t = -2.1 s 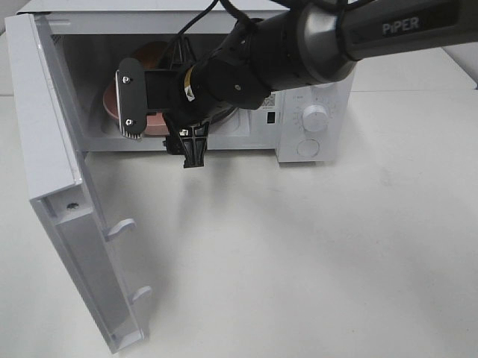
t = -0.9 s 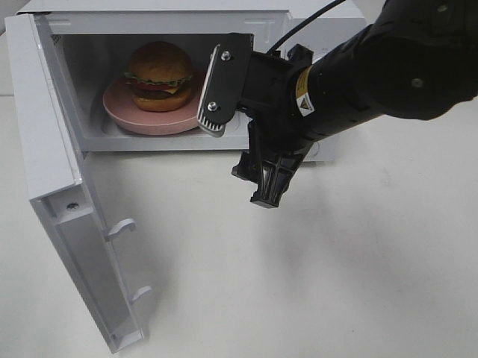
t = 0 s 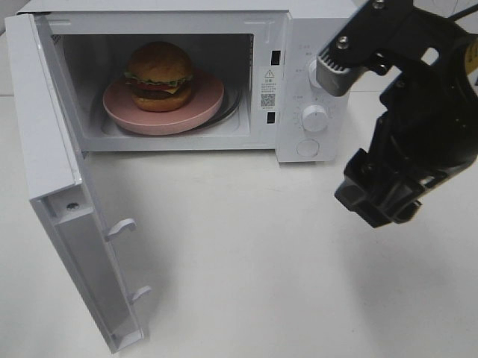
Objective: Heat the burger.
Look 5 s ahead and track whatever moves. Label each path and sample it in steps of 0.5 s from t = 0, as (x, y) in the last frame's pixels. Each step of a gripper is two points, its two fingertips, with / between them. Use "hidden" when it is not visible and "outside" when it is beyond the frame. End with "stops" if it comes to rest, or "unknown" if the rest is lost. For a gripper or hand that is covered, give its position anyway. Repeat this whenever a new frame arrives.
right gripper: (383, 99)/(338, 194) (465, 116)/(407, 227) outside outside outside outside outside outside outside outside outside

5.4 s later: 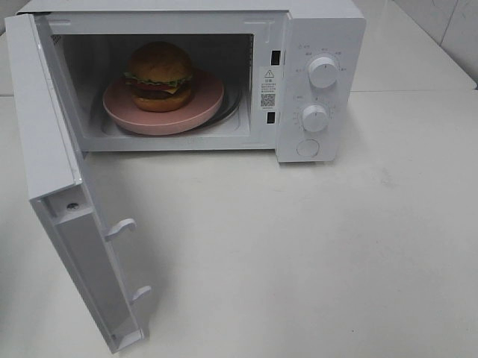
white microwave door: (66, 175) (66, 175) (78, 169) (131, 141) (159, 106) (164, 96) (163, 95) (161, 91) stops
left gripper: outside outside outside (77, 95)/(79, 101) (130, 83)/(133, 89) (181, 67)/(186, 72) (211, 60)/(216, 64) (238, 64)/(242, 67) (232, 59)/(237, 62) (223, 105)/(229, 109) (192, 145)/(199, 150)

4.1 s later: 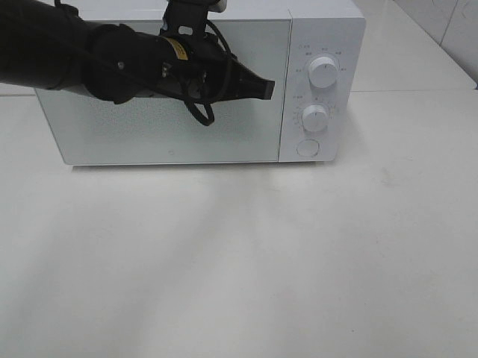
left gripper: (230, 57)/(235, 61) (220, 122)/(227, 126) (162, 130)/(169, 135) (55, 78)/(61, 84) outside outside outside outside outside outside outside

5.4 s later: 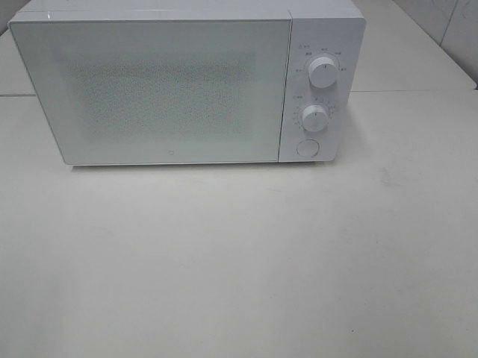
right gripper: outside outside outside outside (450, 81)/(477, 86) (410, 102)/(449, 108) (361, 128)/(414, 136) (333, 125)/(385, 130) (308, 119)/(361, 121) (310, 99)/(358, 102) (291, 111)/(341, 113)

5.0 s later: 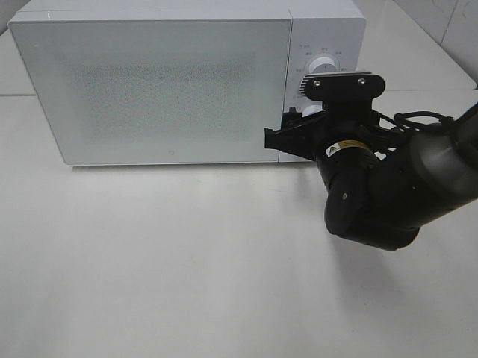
right gripper: (291, 111)/(341, 113) (287, 114)/(338, 115) (288, 114)/(336, 116) (301, 114)/(327, 116) (301, 114)/(327, 116) (305, 110)/(324, 123) (312, 107)/(317, 128) (317, 105)/(311, 130) (317, 105)/(311, 130) (314, 102)/(308, 133) (303, 92)/(300, 136)

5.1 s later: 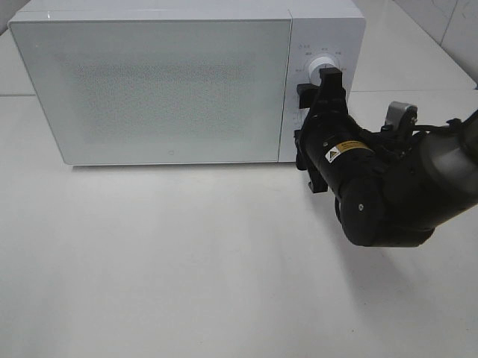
right gripper: (301, 89)/(298, 136) (276, 122)/(298, 150) (285, 143)/(306, 113) (320, 141)/(339, 105) (384, 131)/(415, 98) (435, 123)/(476, 92) outside outside outside outside outside

